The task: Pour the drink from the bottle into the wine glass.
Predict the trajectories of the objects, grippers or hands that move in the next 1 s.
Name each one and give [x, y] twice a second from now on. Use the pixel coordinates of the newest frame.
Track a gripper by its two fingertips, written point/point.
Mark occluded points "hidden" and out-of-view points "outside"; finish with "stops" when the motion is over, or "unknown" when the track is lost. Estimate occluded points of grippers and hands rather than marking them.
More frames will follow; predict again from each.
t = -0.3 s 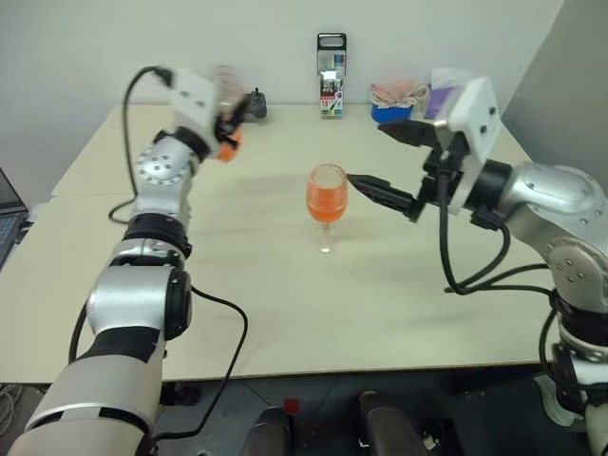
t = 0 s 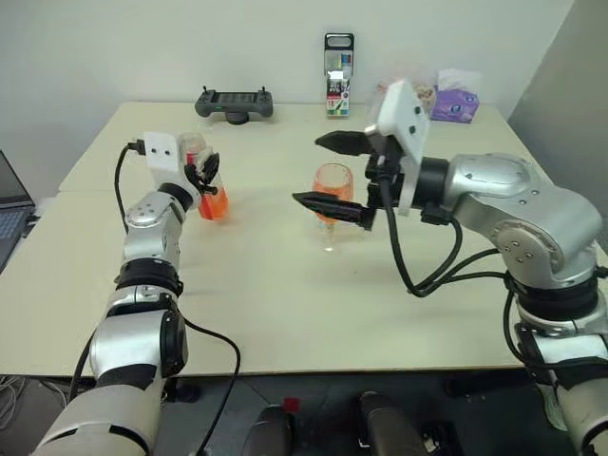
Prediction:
clear bottle with orange drink: [203, 179] [200, 195] [199, 198]
left gripper: [178, 157]/[217, 155] [173, 172]/[211, 169] [161, 188]/[219, 187]

